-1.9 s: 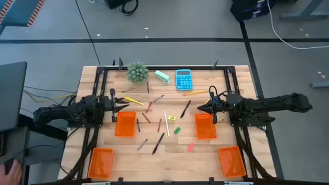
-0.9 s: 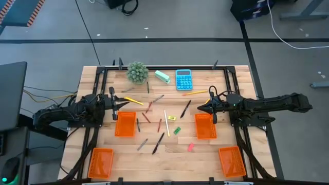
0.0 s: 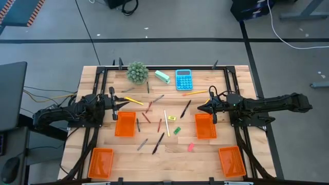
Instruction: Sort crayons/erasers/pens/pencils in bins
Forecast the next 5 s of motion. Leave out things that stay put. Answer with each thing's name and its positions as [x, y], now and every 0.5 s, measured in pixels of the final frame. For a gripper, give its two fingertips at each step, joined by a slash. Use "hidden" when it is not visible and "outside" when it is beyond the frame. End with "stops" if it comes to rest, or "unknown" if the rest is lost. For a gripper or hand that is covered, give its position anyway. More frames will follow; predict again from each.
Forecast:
robot's left gripper: [129, 100]/[129, 102] [129, 101]/[129, 102] [129, 100]/[129, 102] [129, 100]/[129, 102] [129, 100]/[129, 101] [127, 96]/[127, 97] [137, 85]/[137, 86] [139, 69]/[140, 70] [126, 86]/[127, 88] [116, 98]/[120, 104] [117, 96]/[120, 102]
robot's right gripper: [197, 108]/[197, 107] [197, 108]/[197, 107] [197, 108]/[197, 107] [197, 108]/[197, 107] [197, 106]/[197, 106] [196, 93]/[196, 92] [186, 73]/[186, 73] [186, 58]/[186, 58] [185, 60]/[185, 60] [189, 64]/[189, 64] [187, 76]/[187, 76]

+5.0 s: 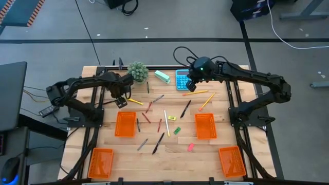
black pen: [113, 101] [113, 101] [113, 101] [113, 102] [114, 102] [115, 103] [116, 104] stops
robot's left gripper: [117, 96]/[120, 102] [117, 94]/[119, 101] [117, 97]/[119, 102] [119, 97]/[120, 100] [118, 101]/[119, 103] [121, 101]/[121, 102] [126, 92]/[126, 93] [119, 104]/[120, 105] [119, 103]/[119, 108] [122, 103]/[122, 108] [118, 103]/[118, 108]
robot's right gripper: [187, 76]/[187, 76] [186, 78]/[186, 78] [186, 78]/[186, 78] [186, 78]/[187, 78] [186, 79]/[186, 79] [186, 85]/[187, 85] [187, 92]/[187, 92] stops

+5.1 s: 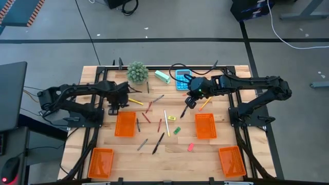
black pen: [118, 105] [118, 105] [118, 105] [118, 105] [118, 105] [118, 105] [120, 103] [126, 96] [131, 98] [130, 109] [123, 125]
robot's left gripper: [119, 102]/[118, 107] [123, 100]/[122, 104] [121, 103]/[120, 106] [120, 105]/[120, 108] [120, 106]/[120, 108] [120, 105]/[120, 106] [124, 101]/[124, 103] [128, 93]/[128, 95] [134, 90]/[135, 91] [130, 109]/[131, 109] [124, 120]/[125, 121]
robot's right gripper: [187, 94]/[187, 94] [187, 94]/[187, 94] [187, 95]/[187, 95] [187, 95]/[187, 95] [187, 95]/[187, 95] [186, 97]/[186, 97] [186, 97]/[186, 97] [186, 97]/[186, 97] [187, 92]/[188, 92] [194, 80]/[195, 80] [198, 75]/[198, 75]

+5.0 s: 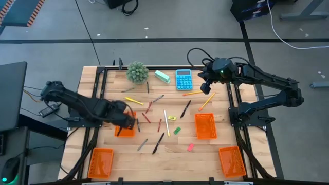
robot's left gripper: [124, 120]/[125, 121] [127, 117]/[128, 118] [128, 120]/[129, 121] [127, 120]/[128, 121] [128, 121]/[130, 122] [127, 121]/[130, 124] [137, 121]/[140, 123] [153, 125]/[154, 127] [158, 135]/[158, 135] [161, 141]/[161, 141] [163, 144]/[163, 144]
robot's right gripper: [198, 75]/[198, 75] [198, 75]/[198, 75] [198, 75]/[198, 75] [199, 76]/[199, 76] [199, 76]/[199, 76] [200, 80]/[200, 80] [202, 86]/[202, 86] [210, 92]/[210, 92] [215, 109]/[215, 109] [214, 112]/[214, 112] [212, 111]/[213, 111]

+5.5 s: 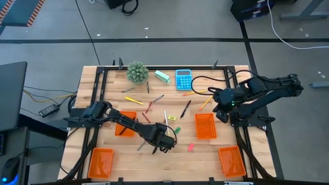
black pen: [158, 143] [158, 143] [158, 143] [158, 143] [159, 144] [158, 143] [158, 143] [152, 138] [142, 129] [134, 125] [129, 124]
robot's left gripper: [157, 141]/[157, 141] [157, 143]/[157, 144] [160, 144]/[161, 145] [158, 142]/[161, 144] [158, 143]/[160, 145] [158, 143]/[159, 144] [158, 142]/[159, 143] [151, 137]/[153, 138] [139, 127]/[140, 128] [134, 123]/[135, 124] [129, 121]/[131, 122]

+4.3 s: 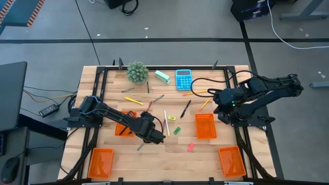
black pen: [137, 126] [129, 124] hidden hidden hidden hidden hidden hidden hidden hidden hidden
robot's left gripper: [137, 124]/[138, 125] [130, 120]/[131, 121] [128, 123]/[129, 124] [126, 122]/[128, 123] [125, 124]/[127, 125] [125, 123]/[129, 126] [136, 119]/[141, 122] [146, 114]/[151, 118] [149, 119]/[152, 122] [149, 124]/[151, 127] [150, 125]/[152, 127]
robot's right gripper: [214, 113]/[214, 113] [215, 114]/[215, 114] [214, 113]/[214, 113] [214, 113]/[214, 113] [214, 113]/[214, 113] [213, 112]/[213, 112] [204, 117]/[204, 114] [186, 129]/[186, 123] [176, 133]/[174, 128] [179, 135]/[176, 131] [179, 132]/[176, 128]

